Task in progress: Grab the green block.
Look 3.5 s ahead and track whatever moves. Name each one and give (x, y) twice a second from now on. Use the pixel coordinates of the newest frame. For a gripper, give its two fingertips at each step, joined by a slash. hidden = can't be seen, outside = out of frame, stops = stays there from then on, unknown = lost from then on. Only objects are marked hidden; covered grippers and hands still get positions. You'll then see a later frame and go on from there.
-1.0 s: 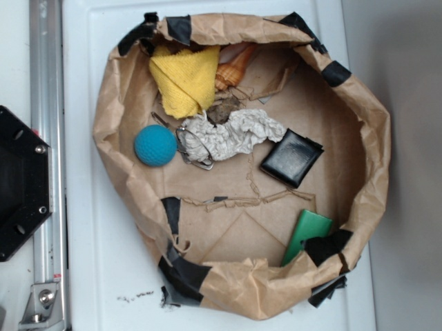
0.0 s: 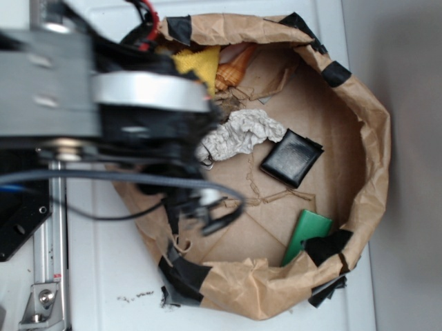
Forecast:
black leather wallet: (291, 159) (291, 159) (291, 159) (291, 159) (294, 156) (300, 150) stops
robot gripper: (188, 103)/(185, 178) (268, 161)/(256, 220) (289, 203)/(266, 248) (301, 221)/(274, 257) (332, 228)/(306, 258) (333, 224)/(317, 254) (286, 197)/(276, 230) (282, 166)/(276, 200)

